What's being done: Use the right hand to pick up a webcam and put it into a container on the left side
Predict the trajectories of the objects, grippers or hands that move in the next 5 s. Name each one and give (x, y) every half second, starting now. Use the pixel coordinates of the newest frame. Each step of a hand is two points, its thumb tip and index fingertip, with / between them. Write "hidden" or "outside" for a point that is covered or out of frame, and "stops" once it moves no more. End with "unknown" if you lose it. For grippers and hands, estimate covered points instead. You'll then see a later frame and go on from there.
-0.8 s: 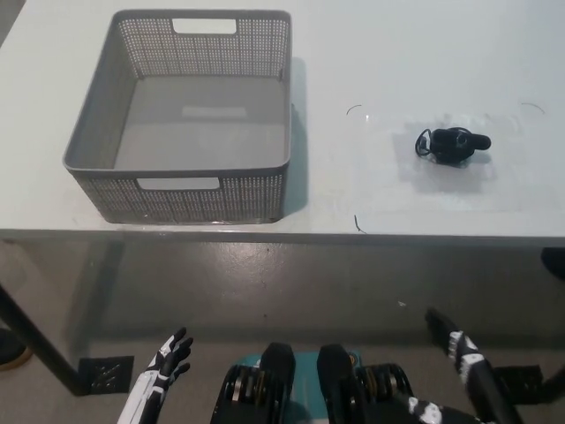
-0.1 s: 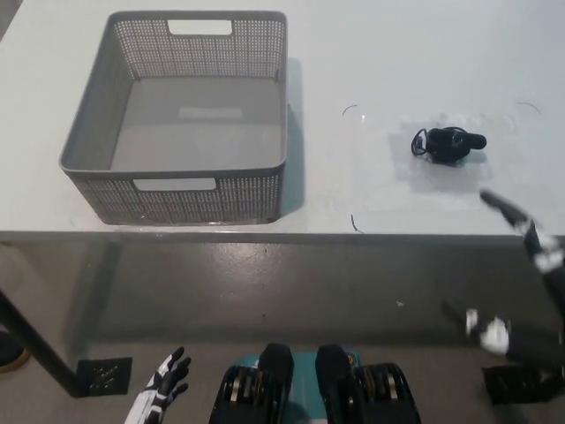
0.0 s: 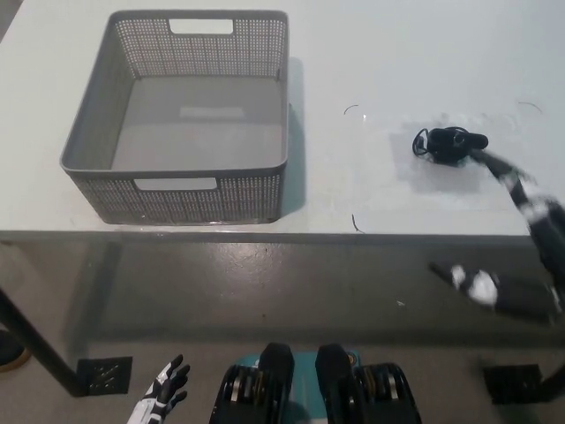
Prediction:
black webcam with cable: (452, 145) (452, 145) (452, 145) (453, 144) (455, 142) (460, 132) (460, 110) hidden (188, 19) (188, 51) (190, 126)
left robot hand: (170, 381)/(182, 356) (169, 382)/(181, 357) (169, 388)/(180, 361) (169, 387)/(180, 360) (169, 385)/(180, 358) (169, 379)/(181, 353) (169, 378)/(180, 351) (175, 377)/(180, 348) (174, 376)/(183, 348) (175, 375)/(187, 348) (181, 373)/(192, 345)
right robot hand: (430, 266)/(471, 153) (392, 136)/(420, 46) (404, 125)/(433, 67) (417, 150)/(444, 100) (429, 165)/(452, 124) (438, 142)/(450, 116) (437, 117)/(447, 89) outside (169, 23)/(162, 2) (171, 58)/(164, 27) (173, 104)/(177, 41)

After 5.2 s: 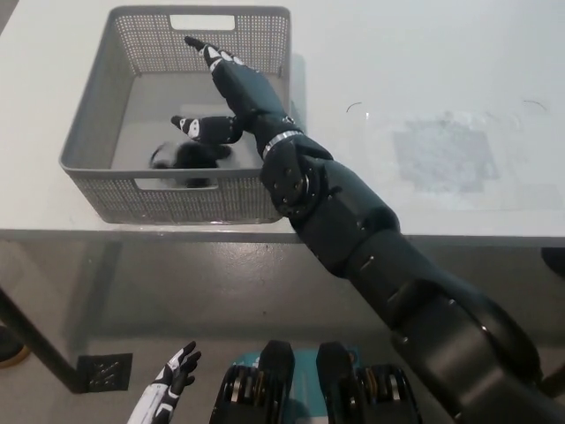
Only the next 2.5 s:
black webcam with cable: (192, 162) (176, 165) stops
left robot hand: (184, 372)/(194, 343) (191, 372)/(197, 341) (194, 379)/(195, 346) (191, 386)/(193, 356) (175, 379)/(177, 349) (165, 367)/(163, 336)
right robot hand: (172, 119)/(185, 39) (205, 96)/(235, 16) (249, 46)/(309, 0) (365, 106)/(435, 0) (471, 263)/(523, 208) (419, 350)/(465, 302)

